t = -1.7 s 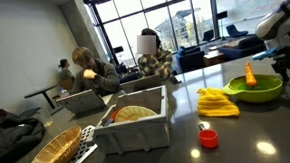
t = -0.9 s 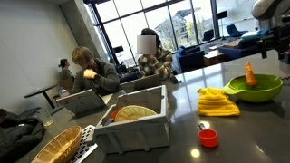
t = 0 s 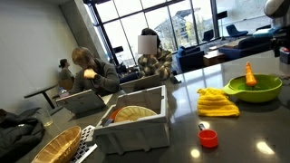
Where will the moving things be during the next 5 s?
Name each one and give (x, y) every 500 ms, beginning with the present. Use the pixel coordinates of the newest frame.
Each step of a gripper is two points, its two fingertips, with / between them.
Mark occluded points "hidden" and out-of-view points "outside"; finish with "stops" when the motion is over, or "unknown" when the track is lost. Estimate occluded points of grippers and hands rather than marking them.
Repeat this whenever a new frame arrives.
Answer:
green bowl with handle: (255, 88) (255, 88) (251, 88) (248, 89) stops
orange toy carrot: (250, 77) (250, 77) (246, 77) (242, 77) stops
gripper: outside/(278, 57) outside/(283, 68) outside/(286, 78) (278, 89)/(271, 86) (276, 89)/(270, 86) (280, 88)/(274, 85) (284, 85)/(279, 83) (279, 79)/(271, 76) (282, 76)/(275, 73) outside/(287, 74) outside

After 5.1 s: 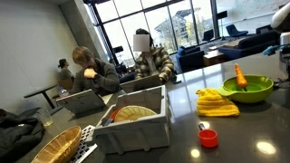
gripper: outside outside outside outside/(288, 75) outside outside outside outside outside outside outside/(288, 80)

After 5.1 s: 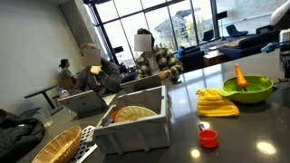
green bowl with handle: (247, 89) (243, 90) (239, 91) stops
orange toy carrot: (241, 78) (236, 79) (232, 80) stops
gripper: outside/(288, 79) (266, 80)/(265, 78) (265, 78)/(268, 76) (281, 73)/(285, 71) outside/(288, 74) outside outside/(286, 78) outside outside outside outside

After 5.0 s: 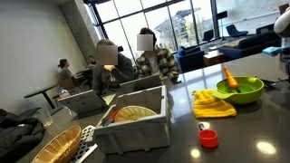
dark metal spoon: (276, 82) (276, 72) hidden hidden hidden hidden hidden hidden hidden hidden hidden

